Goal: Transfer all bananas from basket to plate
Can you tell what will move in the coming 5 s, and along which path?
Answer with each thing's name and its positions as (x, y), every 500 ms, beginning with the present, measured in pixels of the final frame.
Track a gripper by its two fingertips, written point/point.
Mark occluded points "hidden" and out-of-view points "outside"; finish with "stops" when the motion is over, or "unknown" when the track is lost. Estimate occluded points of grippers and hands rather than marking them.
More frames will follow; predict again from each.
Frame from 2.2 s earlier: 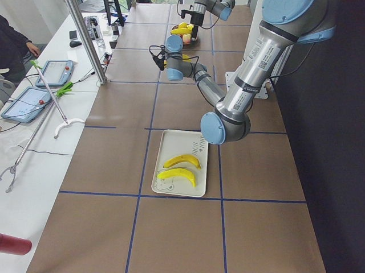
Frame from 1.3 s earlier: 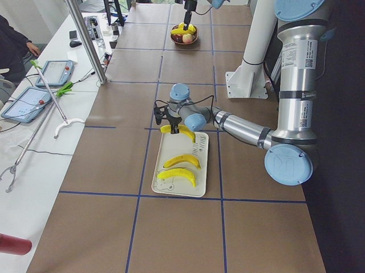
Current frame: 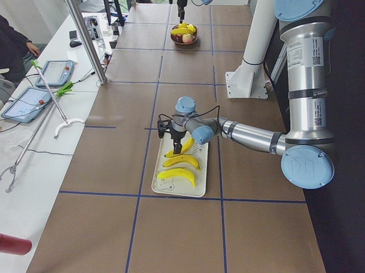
yellow banana: (181, 31) (181, 31) (181, 31) (182, 31) (183, 30) (184, 29) (185, 27) (187, 22) (189, 17) (190, 23) (190, 36)
robot's left gripper: (175, 153)/(173, 139) (174, 151)/(172, 137) (174, 151)/(172, 137) (173, 152)/(172, 138) (173, 152)/(172, 138) (173, 152)/(171, 138) (172, 156)/(171, 142) (172, 157)/(171, 142) (172, 156)/(170, 141) (168, 145)/(168, 131) (168, 125)/(166, 110)
robot's right gripper: (181, 23)/(179, 16) (181, 26)/(179, 19) (182, 33)/(180, 25) (182, 34)/(180, 27) (183, 33)/(181, 26) (185, 31)/(184, 24) (186, 29)/(185, 25) (189, 26)/(188, 23) (193, 17)/(192, 14) (183, 18)/(183, 16) (180, 33)/(180, 32)

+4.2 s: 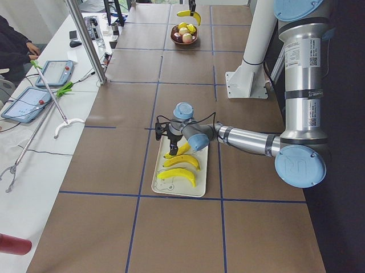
yellow banana: (190, 15) (190, 28) (190, 41) (191, 52) (194, 56) (194, 56) (194, 56) (194, 56) (191, 64) (185, 80) (178, 96)
robot's left gripper: (171, 153)/(170, 139) (167, 139)/(167, 125) (167, 116)/(164, 101) (168, 85)/(164, 70) (179, 66)/(177, 51) (185, 61)/(183, 46) (188, 60)/(187, 46) (188, 56)/(187, 50) (185, 57)/(184, 51) (175, 67)/(174, 61) (171, 95)/(170, 89)
robot's right gripper: (191, 15)/(190, 13) (179, 23)/(180, 21) (184, 39)/(184, 39) (193, 52)/(192, 52) (195, 54)/(194, 54) (195, 55)/(194, 55) (196, 55)/(195, 55) (196, 55)/(195, 55) (197, 52)/(195, 52) (198, 40)/(196, 41) (187, 26)/(187, 27)

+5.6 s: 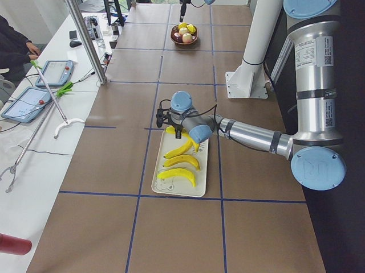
yellow banana: (185, 136) (186, 140) (182, 143) (178, 144) (176, 142) stops
robot's left gripper: (178, 135)/(178, 129) (179, 141)/(179, 135) (176, 140)/(177, 132) (175, 143)/(176, 128) (166, 148)/(167, 132) (155, 173)/(160, 155) (164, 199)/(168, 178) (171, 212)/(173, 191) (169, 204)/(171, 183) (168, 201)/(171, 180) (168, 201)/(170, 180)
robot's right gripper: (181, 22)/(181, 20) (180, 20)/(180, 19) (179, 18)/(179, 16) (180, 16)/(180, 13) (181, 8)/(179, 3) (182, 1)/outside outside outside (186, 1)/outside outside outside

